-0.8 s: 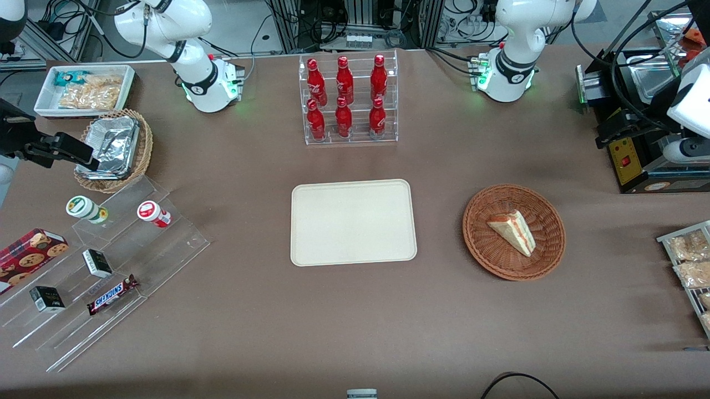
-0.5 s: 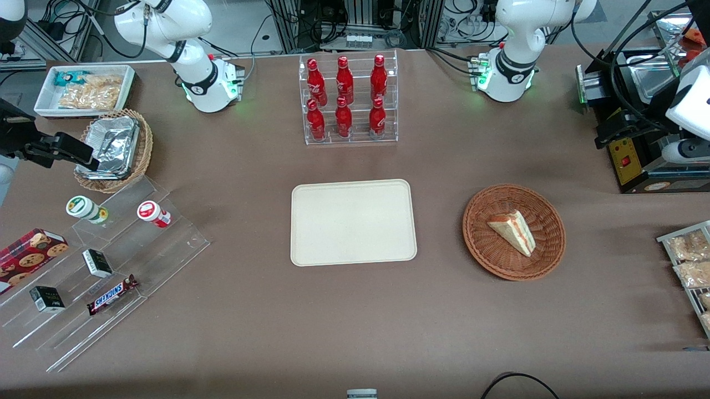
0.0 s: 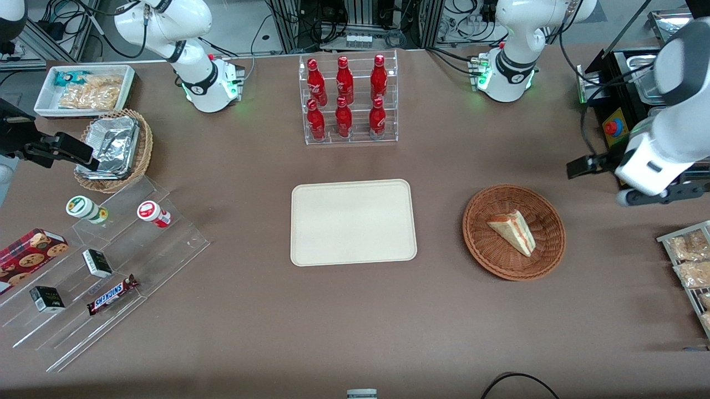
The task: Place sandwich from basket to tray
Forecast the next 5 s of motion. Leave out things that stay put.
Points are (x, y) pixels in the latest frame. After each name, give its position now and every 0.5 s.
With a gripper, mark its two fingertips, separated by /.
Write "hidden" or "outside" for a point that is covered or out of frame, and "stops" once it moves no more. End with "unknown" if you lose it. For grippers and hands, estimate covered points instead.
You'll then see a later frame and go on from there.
triangular sandwich: (513, 232) (513, 232) (513, 232) (513, 232) (514, 231) (516, 231) (518, 231) (473, 226) (429, 222) (386, 218) (351, 215)
gripper: (571, 174)/(612, 168) (534, 201)/(564, 185) (515, 213)/(538, 192) (507, 226)/(527, 206) (501, 228)/(520, 209) (503, 233)/(517, 217) (515, 225)/(520, 220) (489, 213)/(494, 210) (410, 196)/(415, 194) (361, 195)/(366, 195) (350, 199)/(355, 199)

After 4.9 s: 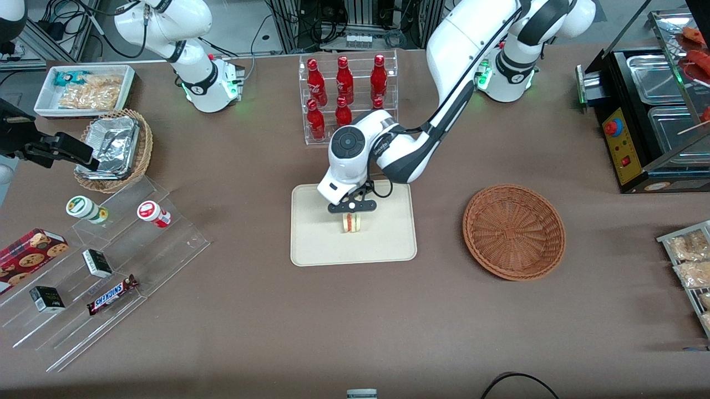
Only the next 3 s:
gripper: (349, 198)/(354, 197) (343, 205)/(356, 204) (345, 197)/(377, 193) (424, 185)/(459, 170) (521, 159)/(562, 145) (559, 151)/(601, 139) (583, 144)/(629, 140)

